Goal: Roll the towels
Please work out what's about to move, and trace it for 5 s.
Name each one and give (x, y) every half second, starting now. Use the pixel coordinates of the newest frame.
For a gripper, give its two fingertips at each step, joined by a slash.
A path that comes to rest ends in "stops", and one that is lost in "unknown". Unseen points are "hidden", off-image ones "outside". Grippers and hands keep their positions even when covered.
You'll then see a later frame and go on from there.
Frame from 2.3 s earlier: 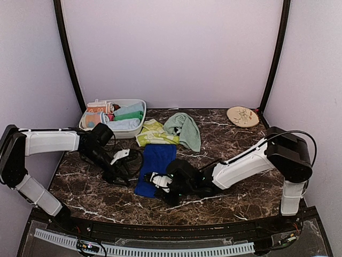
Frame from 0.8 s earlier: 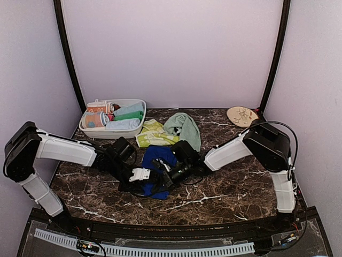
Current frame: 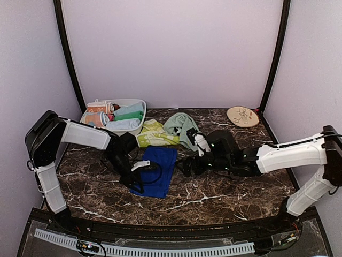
robot's left gripper: (143, 191)/(143, 192) (143, 191)/(144, 192) (143, 191)/(143, 191) (139, 184)/(140, 188) (128, 169)/(127, 177) (142, 179)/(139, 189) (146, 185)/(144, 191) (149, 184)/(149, 186) (150, 187)/(150, 188) (144, 196)/(144, 197) (141, 194)/(141, 197)
robot's right gripper: (176, 163)/(194, 154) (167, 205)/(172, 183) (152, 200)/(151, 187) (152, 194)/(152, 190) (154, 191)/(155, 189) (155, 191)/(156, 190) (155, 191)/(156, 190) (163, 187)/(169, 183) (170, 197)/(175, 183) (153, 210)/(152, 197) (151, 199)/(151, 195)

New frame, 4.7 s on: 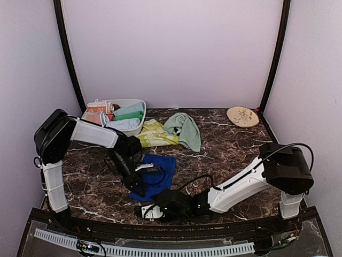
robot's left gripper: (143, 196)/(143, 197) (137, 186)/(136, 191) (131, 181)/(129, 190) (144, 180)/(141, 193) (145, 185)/(142, 195) (148, 185)/(146, 191) (150, 186)/(149, 188) (144, 197)/(143, 198) stops
robot's right gripper: (152, 207)/(151, 197) (150, 197)/(150, 195) (152, 189)/(153, 189) (155, 189)/(156, 189) (154, 188)/(155, 188) (155, 187)/(156, 187) (170, 176)/(181, 169) (192, 159)/(208, 151) (167, 194)/(174, 176) (150, 202)/(151, 190) (160, 199)/(163, 183)

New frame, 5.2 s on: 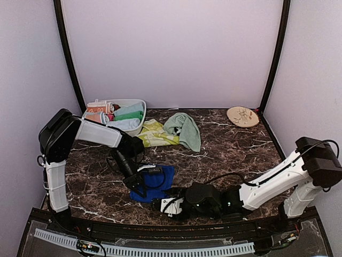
dark blue towel: (152, 184) (152, 184) (149, 182) (148, 179) (150, 177) (151, 177) (151, 180) (148, 188) (148, 188) (148, 188) (145, 183)
robot's left gripper: (145, 196)/(145, 197) (145, 196)/(145, 197) (134, 180)/(134, 186) (128, 173)/(126, 181) (143, 177)/(138, 192) (145, 183)/(145, 186) (146, 189)/(146, 190) (144, 197)/(143, 198) (144, 197)/(144, 197) (144, 195)/(143, 197) (129, 176)/(130, 183)
robot's right gripper: (160, 206)/(162, 191) (152, 209)/(151, 197) (148, 199)/(148, 194) (149, 189)/(149, 189) (151, 186)/(151, 186) (150, 183)/(153, 184) (178, 168)/(192, 163) (184, 164)/(201, 150) (155, 209)/(156, 189) (148, 202)/(148, 193) (145, 195)/(146, 190)

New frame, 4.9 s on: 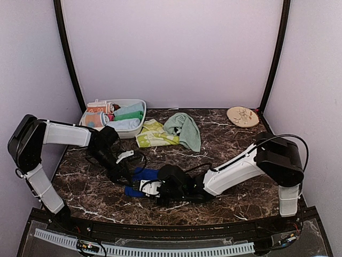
dark blue towel: (145, 184) (146, 182) (149, 181) (152, 180) (153, 183) (152, 191) (152, 191) (150, 188) (149, 186) (151, 184) (153, 182)
robot's left gripper: (131, 179)/(132, 185) (126, 166)/(126, 176) (139, 177)/(136, 188) (144, 179)/(144, 183) (149, 184)/(148, 186) (147, 194)/(147, 195) (148, 193)/(147, 195) (132, 172)/(131, 181) (139, 177)/(136, 193) (150, 177)/(147, 193) (153, 177)/(153, 180)
robot's right gripper: (145, 195)/(146, 190) (145, 187)/(147, 184) (147, 183)/(149, 182) (152, 184)/(157, 181) (180, 173)/(189, 163) (162, 216)/(164, 195) (154, 206)/(154, 194) (153, 192)/(154, 190) (151, 185)/(152, 183) (150, 183)/(152, 182) (154, 178)/(157, 176)

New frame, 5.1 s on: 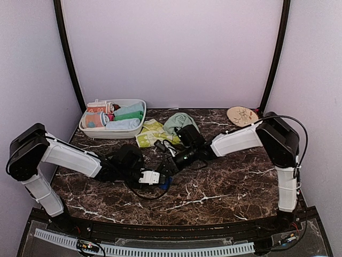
dark blue towel: (153, 181) (116, 105) (118, 84) (132, 102) (134, 106) stops
pale green panda towel: (184, 130) (184, 130) (184, 130) (184, 130) (184, 130) (184, 130) (184, 130) (183, 130) (183, 130) (196, 120) (210, 110)
robot's left gripper: (152, 175)/(151, 178) (109, 95)/(110, 98) (112, 80)/(113, 83) (132, 100)/(133, 103) (129, 102)/(132, 113) (124, 99)/(129, 114) (123, 84)/(132, 98) (125, 91)/(133, 102) (120, 113)/(128, 122) (120, 128)/(127, 136) (123, 125)/(128, 133)
robot's right gripper: (156, 174)/(160, 172) (187, 113)/(195, 111) (190, 133)/(197, 130) (189, 141)/(196, 138) (189, 140)/(196, 138) (190, 140)/(197, 137) (199, 124)/(216, 123) (198, 136)/(211, 137) (188, 142)/(195, 143) (193, 117)/(193, 117) (217, 76)/(217, 76)

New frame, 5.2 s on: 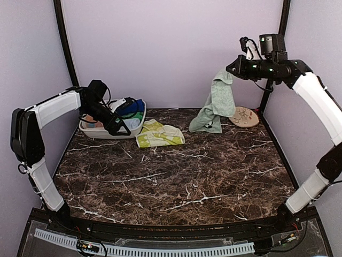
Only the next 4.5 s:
pale green panda towel: (215, 105) (211, 120) (174, 141) (173, 146) (172, 146) (169, 146) (167, 146) stops
robot's left gripper: (125, 125)/(130, 134) (140, 127)/(143, 136) (138, 114)/(140, 129) (140, 124)/(143, 141) (135, 112)/(139, 132) (130, 122)/(131, 143) (133, 104)/(136, 124) (134, 110)/(137, 128) (136, 113)/(136, 114) (133, 113)/(134, 113)
robot's right gripper: (226, 69)/(226, 69) (187, 87)/(187, 87) (154, 107)/(154, 108) (141, 119)/(141, 119) (140, 118)/(140, 118) (137, 113)/(137, 114) (136, 115)/(136, 116) (136, 115)/(136, 115) (136, 112)/(137, 115) (187, 122)/(206, 127)

